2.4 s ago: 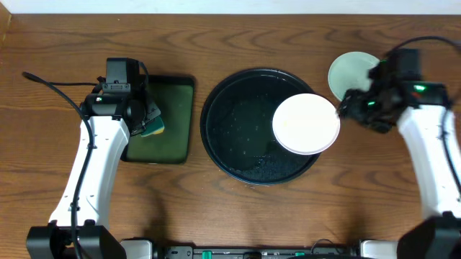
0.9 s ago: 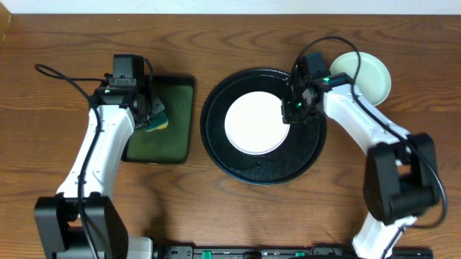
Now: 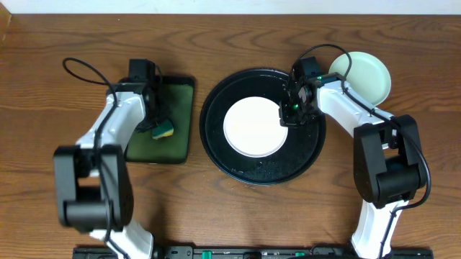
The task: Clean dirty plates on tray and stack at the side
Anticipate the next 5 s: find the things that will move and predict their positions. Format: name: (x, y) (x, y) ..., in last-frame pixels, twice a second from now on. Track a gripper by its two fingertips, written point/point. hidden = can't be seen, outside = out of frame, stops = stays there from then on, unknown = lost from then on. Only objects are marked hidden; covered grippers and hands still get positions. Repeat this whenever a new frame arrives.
green and yellow sponge: (158, 124) (179, 102) (235, 116) (256, 132) (257, 131) (258, 130) (234, 116) (203, 99) (170, 114) (154, 124) (152, 122)
left gripper: (150, 128)/(163, 119) (170, 108)/(186, 101) (226, 119)/(242, 117) (247, 133)/(263, 133) (249, 133)/(264, 133) (250, 132)/(265, 132) (226, 119)/(241, 119) (195, 102)/(212, 102) (162, 117)/(176, 111) (143, 126)/(160, 116) (134, 122)/(159, 105)
right gripper: (279, 115)/(282, 119) (279, 115)/(282, 119) (279, 115)/(281, 119) (279, 115)/(281, 119) (278, 114)/(280, 119) (277, 114)/(280, 118) (277, 113)/(279, 117) (277, 112)/(279, 117) (282, 103)/(288, 111) (277, 105)/(283, 112) (268, 113)/(273, 120)

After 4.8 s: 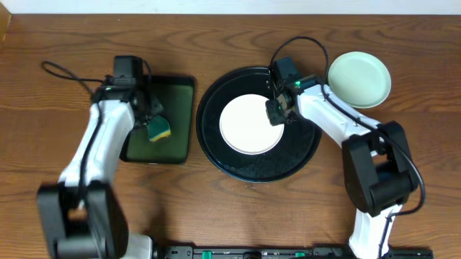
white plate: (251, 124) (251, 124) (254, 78) (265, 77) (270, 79) (278, 88) (340, 72) (368, 70) (359, 79) stops
left gripper: (137, 124)/(160, 109) (130, 120)/(158, 99) stops
right gripper: (268, 113)/(273, 120) (268, 113)/(272, 119) (259, 69)/(265, 72) (254, 57)/(262, 58) (261, 60)/(268, 61) (290, 79)/(295, 83) (362, 76)/(366, 79) (395, 78)/(399, 81) (375, 96)/(379, 103) (343, 132)/(346, 149) (339, 136)/(358, 145)

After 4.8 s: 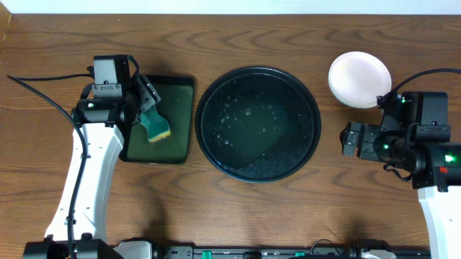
left gripper: (130, 120)/(158, 99) (130, 120)/(158, 99) (130, 120)/(158, 99) (130, 120)/(158, 99) (130, 120)/(158, 99) (130, 120)/(158, 101) (125, 130)/(161, 120) (118, 162)/(164, 158) (117, 164)/(162, 158) (118, 159)/(160, 152) (119, 154)/(158, 149)
right gripper: (344, 135)/(346, 153) (332, 139)/(375, 134) (335, 142)/(378, 139) (337, 145)/(381, 143) stops

